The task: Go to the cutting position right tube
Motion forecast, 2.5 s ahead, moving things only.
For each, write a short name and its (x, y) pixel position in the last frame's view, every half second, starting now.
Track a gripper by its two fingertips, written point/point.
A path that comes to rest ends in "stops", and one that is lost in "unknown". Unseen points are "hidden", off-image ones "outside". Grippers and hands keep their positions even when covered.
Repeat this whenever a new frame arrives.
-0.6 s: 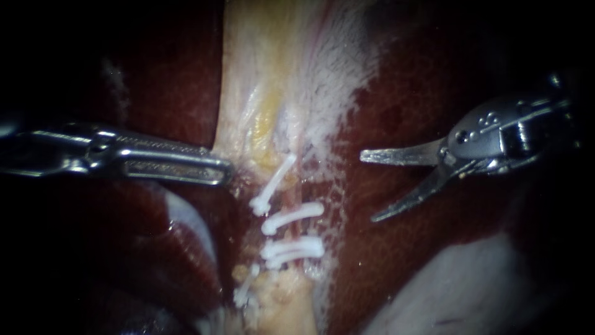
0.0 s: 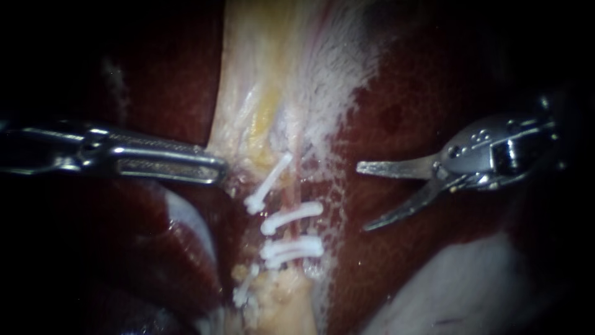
gallbladder tissue with white clip: (259, 100) (249, 104) stops
left gripper: (226, 165)/(223, 177) (195, 144)/(191, 157) (196, 147)/(192, 160) (196, 147)/(192, 161) (199, 148)/(195, 162) (203, 150)/(199, 164)
right gripper: (357, 167)/(363, 229) (335, 216)/(338, 266) (311, 214)/(313, 261) (295, 221)/(293, 250) (282, 233)/(278, 251) (269, 246)/(264, 255)

